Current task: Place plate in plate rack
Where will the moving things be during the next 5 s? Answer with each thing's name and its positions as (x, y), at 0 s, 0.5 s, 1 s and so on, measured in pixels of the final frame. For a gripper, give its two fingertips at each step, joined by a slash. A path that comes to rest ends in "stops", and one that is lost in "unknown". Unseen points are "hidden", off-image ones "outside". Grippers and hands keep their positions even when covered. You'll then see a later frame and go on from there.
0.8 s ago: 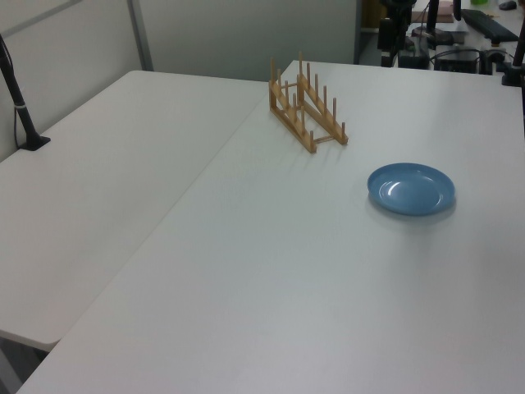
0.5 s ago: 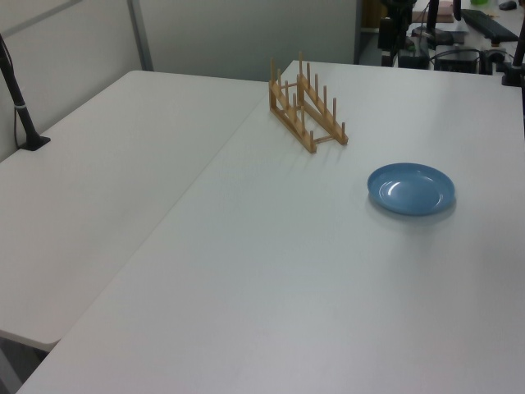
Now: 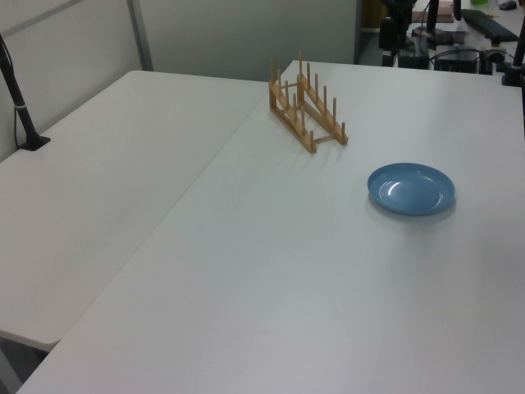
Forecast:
blue plate: (411, 189) (411, 189) (411, 189) (412, 189) (417, 189) (416, 185) (400, 173) (365, 113) (324, 52) (311, 38) (307, 47)
gripper: (399, 49)/(387, 65) (402, 69)/(414, 83) (408, 129)/(421, 139) (407, 156)/(416, 163) (408, 163)/(410, 165) (407, 165)/(410, 169) (391, 145)/(391, 146) (365, 85)/(365, 85) (342, 26)/(342, 27) (337, 9)/(336, 10) (333, 24)/(332, 25)

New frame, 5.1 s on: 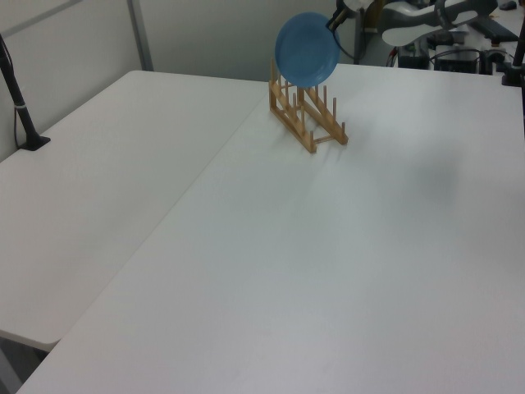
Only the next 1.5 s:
blue plate: (307, 50) (309, 66) (309, 74) (309, 77)
gripper: (333, 26)/(332, 27) (333, 40)/(332, 41) (337, 41)/(328, 51) (327, 34)/(305, 52)

